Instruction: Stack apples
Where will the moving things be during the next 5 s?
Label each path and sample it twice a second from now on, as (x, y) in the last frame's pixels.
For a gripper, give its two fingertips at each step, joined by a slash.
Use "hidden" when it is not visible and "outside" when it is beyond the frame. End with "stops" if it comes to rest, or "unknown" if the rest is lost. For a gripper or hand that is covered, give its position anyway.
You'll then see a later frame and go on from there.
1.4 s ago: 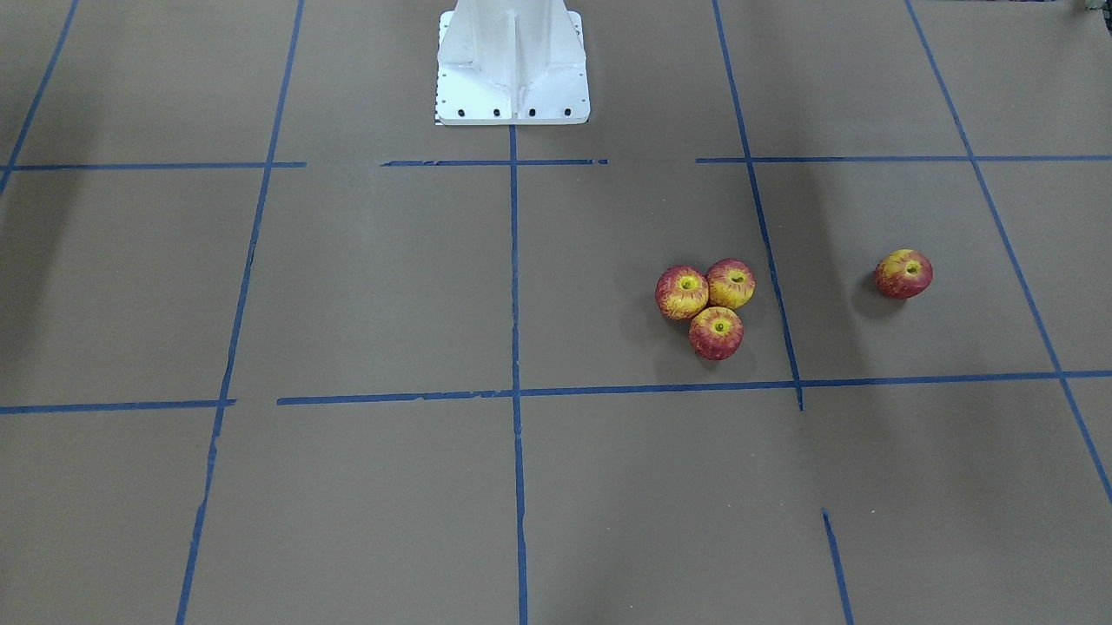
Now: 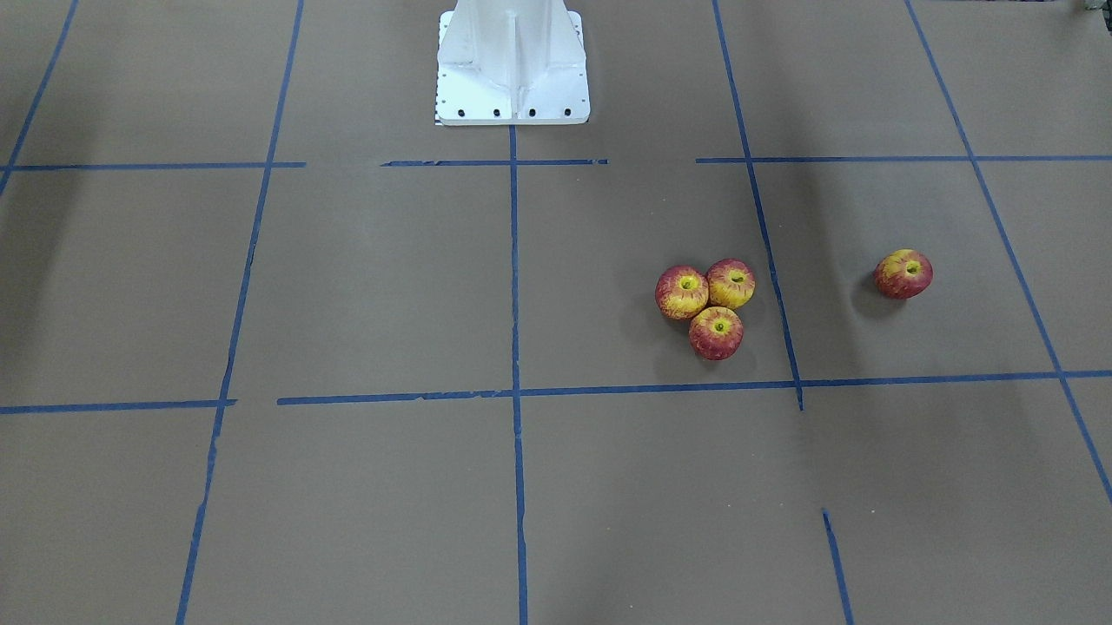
red-yellow apple: (903, 274) (903, 274) (903, 274) (903, 274) (903, 274) (902, 273) (881, 258) (799, 264) (767, 272) (734, 279) (725, 281)
robot's left gripper: outside (1023, 256)/(969, 258) (957, 267)/(905, 272) (941, 273)/(888, 277) (931, 282)/(879, 286) (921, 284)/(880, 287) (898, 269)/(857, 271) (810, 275)/(768, 280) (751, 287)/(708, 295) (746, 290)/(703, 298) (742, 288)/(700, 297)

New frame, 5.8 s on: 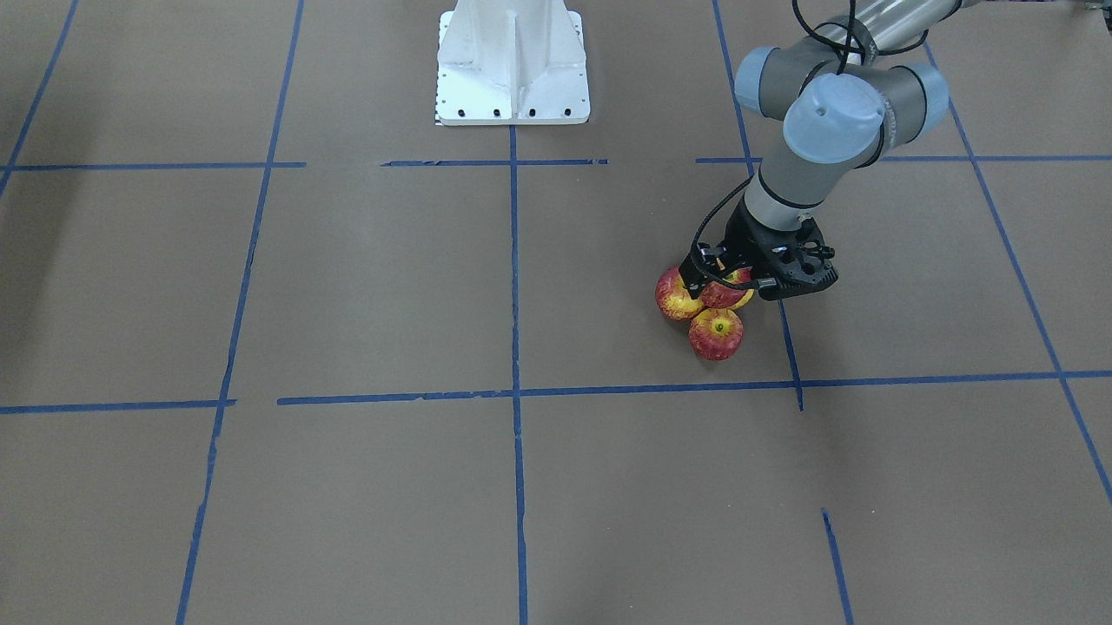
robot's left gripper: (750, 284)/(694, 294) (785, 287)/(726, 296) (928, 273)/(858, 276) outside/(1110, 239) outside outside outside outside outside outside outside

